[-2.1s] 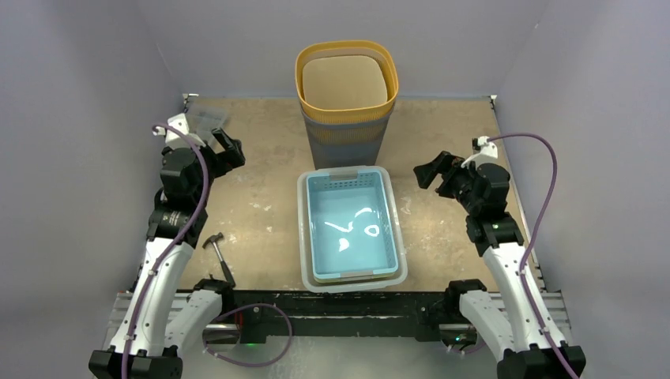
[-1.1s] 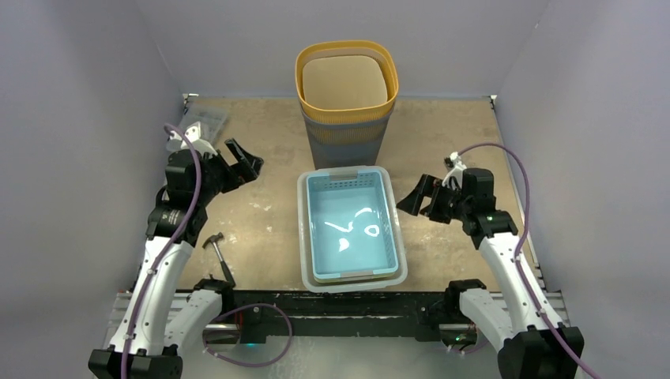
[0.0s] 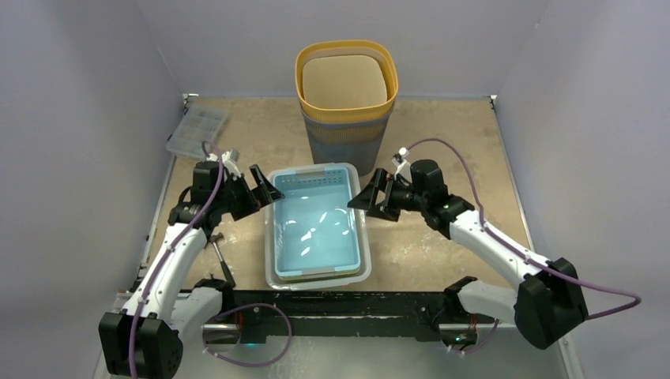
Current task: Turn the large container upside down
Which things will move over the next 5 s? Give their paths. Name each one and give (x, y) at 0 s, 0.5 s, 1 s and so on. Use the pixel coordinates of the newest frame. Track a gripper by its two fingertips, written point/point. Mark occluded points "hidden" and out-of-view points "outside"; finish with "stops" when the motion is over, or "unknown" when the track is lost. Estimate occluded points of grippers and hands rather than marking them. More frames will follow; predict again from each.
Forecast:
large cream bin: (344, 103) (344, 103) (344, 103) (344, 103) (344, 103) (344, 103) (344, 103) (344, 103) (347, 106) (356, 112) (358, 113)
nested yellow and grey baskets: (347, 108) (347, 108) (347, 108) (347, 108) (347, 108) (347, 108) (346, 108) (346, 109) (348, 112) (357, 116) (360, 117)
nested blue and white trays: (317, 225) (317, 226) (317, 226) (279, 214) (245, 201) (239, 198) (239, 198) (232, 196) stops
black-handled hammer: (220, 259) (220, 259) (220, 259) (217, 256) (197, 250) (177, 246) stops
robot's left gripper: (260, 207)/(283, 195) (256, 214)/(280, 202) (252, 219)/(277, 208) (233, 185)/(262, 174) (231, 190)/(260, 178) (261, 194)/(286, 186) (297, 204)/(323, 201) (295, 214)/(322, 211) (296, 207)/(322, 203) (274, 165)/(301, 159) (283, 163)/(311, 157)
robot's right gripper: (349, 204)/(366, 213) (367, 241)/(385, 244) (366, 257)/(379, 261) (319, 251)/(335, 253) (287, 242)/(307, 236) (345, 206)/(371, 210) (388, 135)/(422, 146) (376, 77)/(407, 83) (393, 98)/(410, 101) (405, 108)/(410, 109) (405, 129)/(412, 129)

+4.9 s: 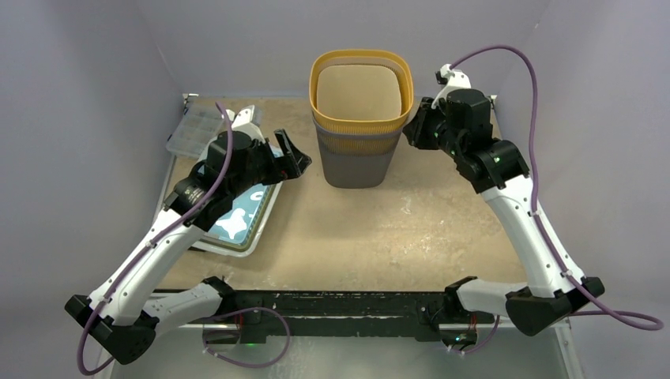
large cream bin: (358, 113) (358, 113) (358, 113) (358, 113) (358, 114) (360, 124) (358, 157) (340, 186) (334, 194) stops
nested yellow and grey baskets: (360, 117) (360, 117) (360, 117) (360, 117) (360, 118) (362, 127) (359, 159) (341, 187) (335, 194) stops
robot's left gripper: (282, 165)/(310, 159) (282, 162)/(310, 156) (277, 163)/(305, 157) (277, 163)/(305, 157) (277, 163)/(305, 157) (275, 158)/(305, 152) (274, 146)/(304, 141) (275, 150)/(304, 145) (263, 160)/(293, 155) (255, 177)/(285, 173) (260, 182)/(289, 178)
robot's right gripper: (406, 128)/(411, 128) (402, 93)/(426, 96) (393, 88)/(427, 94) (405, 73)/(439, 79) (408, 94)/(425, 96) (413, 102)/(413, 102) (413, 133)/(413, 133) (385, 159)/(387, 159) (376, 128)/(389, 127) (343, 161)/(355, 157) (356, 149)/(373, 143)

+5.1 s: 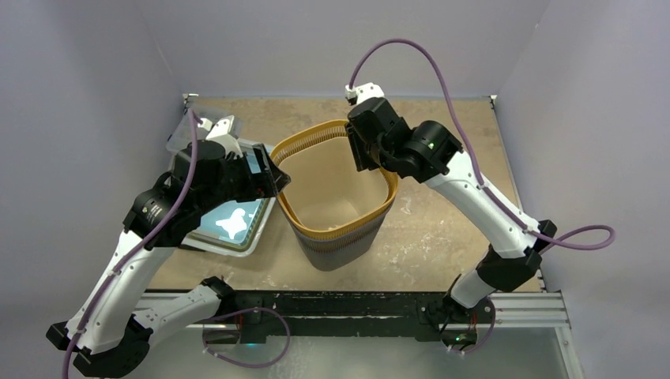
large cream bin: (334, 194) (334, 194) (340, 182) (346, 170) (352, 157) (387, 125) (433, 102) (476, 101) (478, 120) (461, 161) (411, 193)
nested yellow and grey baskets: (335, 194) (335, 194) (335, 194) (335, 194) (335, 194) (337, 193) (338, 190) (339, 184) (341, 164) (343, 130) (345, 127)
robot's left gripper: (261, 181)/(289, 177) (268, 184)/(291, 180) (266, 176)/(295, 172) (237, 173)/(263, 166) (255, 179)/(281, 171) (271, 175)/(292, 169) (280, 159)/(291, 156) (286, 145)/(291, 144) (292, 128)/(294, 128) (289, 94)/(292, 94) (280, 92)/(304, 86)
robot's right gripper: (358, 155)/(373, 150) (363, 164)/(366, 162) (365, 161)/(365, 161) (377, 151)/(377, 151) (404, 131)/(404, 131) (449, 110)/(449, 110) (504, 94)/(505, 94) (538, 119)/(538, 120) (540, 140)/(540, 140) (521, 169)/(521, 169) (439, 201)/(439, 201)

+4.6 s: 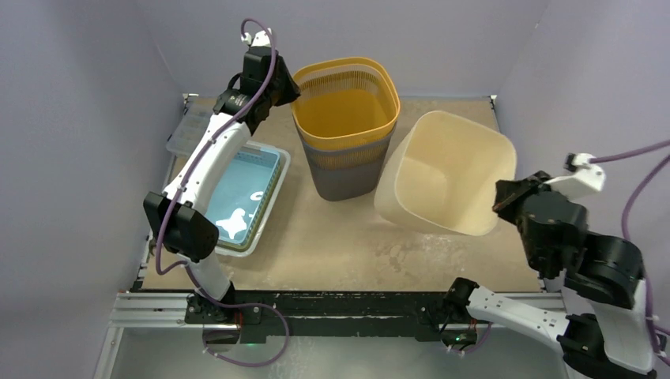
large cream bin: (445, 174) (398, 200) (366, 215) (358, 214) (354, 214) (354, 214) (354, 214) (353, 214) (348, 216) (344, 221) (341, 223)
robot's left gripper: (294, 88)/(296, 88) (274, 98)/(303, 91) (249, 136)/(281, 130) (277, 187)/(302, 182) (274, 189)/(302, 185) (272, 183)/(297, 182) (285, 191)/(307, 192) (300, 199)/(316, 201) (306, 198)/(310, 198) (308, 195)/(310, 195) (310, 190)/(313, 190)
robot's right gripper: (497, 179)/(498, 179) (427, 201)/(428, 201) (408, 194)/(408, 194) (397, 191)/(399, 192) (382, 191)/(399, 192) (394, 187)/(418, 190) (391, 191)/(417, 197) (382, 195)/(402, 200) (377, 193)/(392, 195) (374, 193)/(392, 195) (373, 186)/(394, 188)

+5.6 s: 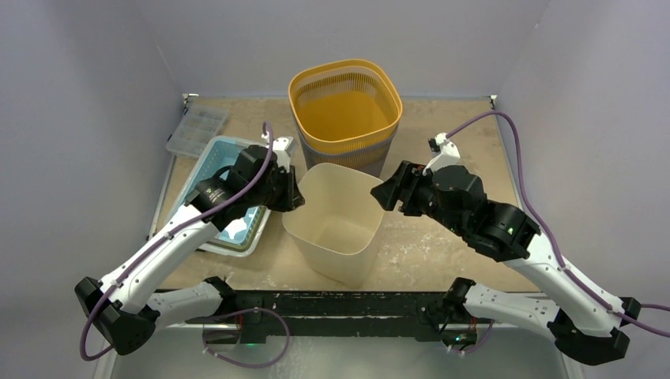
large cream bin: (334, 222) (346, 222) (354, 221) (356, 221) (357, 221) (357, 221) (359, 225) (360, 228) stops
robot's left gripper: (301, 200)/(304, 200) (304, 215)/(305, 215) (310, 226)/(311, 226) (315, 227)/(315, 226) (306, 223)/(318, 217) (302, 216)/(322, 210) (292, 211)/(316, 207) (272, 199)/(300, 195) (257, 194)/(291, 188) (264, 191)/(294, 187) (265, 192)/(298, 190)
robot's right gripper: (372, 189)/(394, 192) (393, 183)/(417, 189) (371, 187)/(399, 189) (351, 204)/(378, 195) (349, 215)/(375, 205) (347, 219)/(373, 208) (345, 218)/(370, 208) (347, 218)/(372, 209) (351, 208)/(381, 202) (379, 205)/(404, 213) (379, 200)/(410, 207)

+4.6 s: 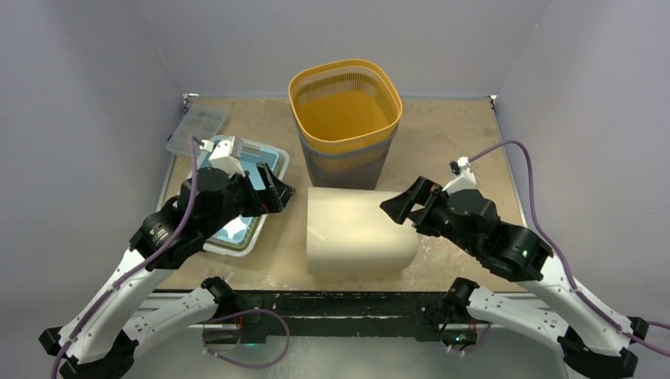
large cream bin: (361, 230) (361, 230) (361, 230) (361, 230) (361, 230) (360, 229) (364, 225) (371, 217) stops
robot's left gripper: (263, 192)/(295, 189) (270, 197)/(302, 195) (290, 212)/(316, 213) (298, 217)/(317, 218) (307, 216)/(313, 217) (309, 219)/(312, 219) (313, 220)/(316, 220) (318, 222)/(321, 221) (329, 219)/(330, 218) (331, 218)/(332, 218) (305, 203)/(320, 202)
robot's right gripper: (381, 203)/(406, 213) (384, 199)/(417, 207) (400, 192)/(426, 203) (396, 196)/(416, 206) (394, 200)/(414, 211) (394, 200)/(409, 209) (398, 188)/(411, 196) (398, 173)/(412, 179) (383, 184)/(394, 185) (381, 190)/(393, 191) (369, 194)/(385, 193)

